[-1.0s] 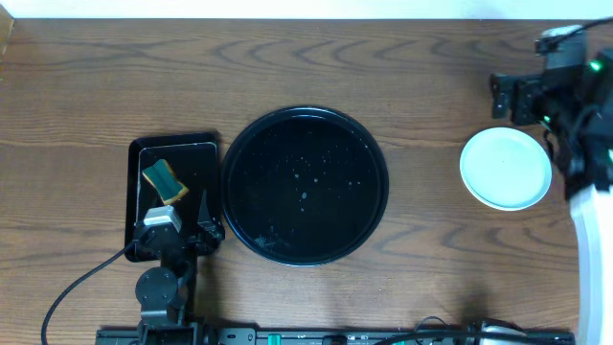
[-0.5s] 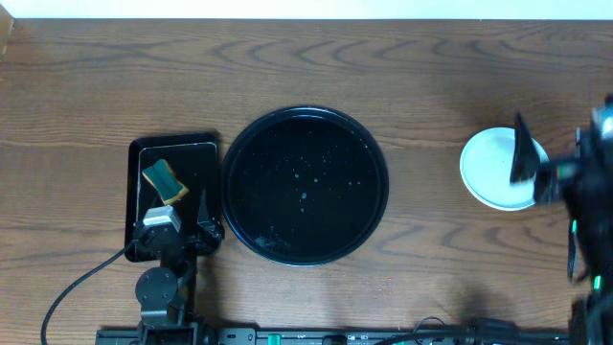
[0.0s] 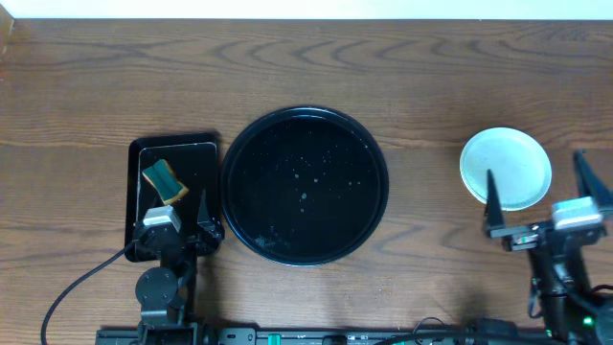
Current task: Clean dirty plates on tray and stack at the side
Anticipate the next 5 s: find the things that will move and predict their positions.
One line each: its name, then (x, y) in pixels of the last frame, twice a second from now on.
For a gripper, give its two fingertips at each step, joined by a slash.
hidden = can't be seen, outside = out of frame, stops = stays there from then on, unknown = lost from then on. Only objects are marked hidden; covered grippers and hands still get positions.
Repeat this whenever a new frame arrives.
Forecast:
robot's right gripper: (492, 169)/(572, 153) (457, 188)/(522, 172) (442, 197)/(502, 180) (430, 202)/(486, 184) (453, 196)/(507, 195) stops

